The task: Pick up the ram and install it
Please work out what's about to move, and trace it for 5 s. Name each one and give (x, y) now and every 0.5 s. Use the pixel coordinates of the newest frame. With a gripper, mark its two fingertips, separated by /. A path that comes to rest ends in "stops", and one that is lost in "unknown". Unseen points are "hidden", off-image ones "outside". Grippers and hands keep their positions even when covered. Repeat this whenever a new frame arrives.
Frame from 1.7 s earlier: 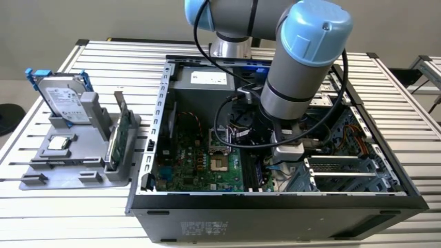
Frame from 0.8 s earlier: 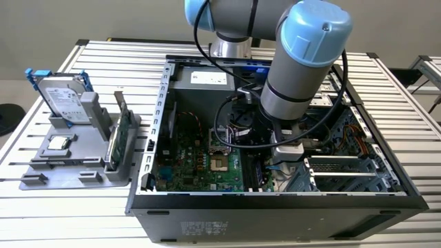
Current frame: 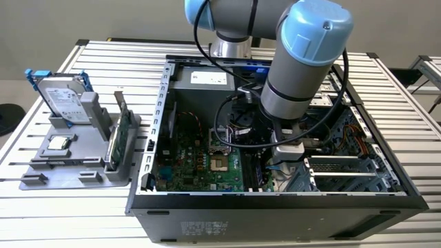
gripper: (241, 156)/(278, 158) (241, 152)/(280, 154) (242, 148)/(282, 150) (261, 153)/(261, 153) stops

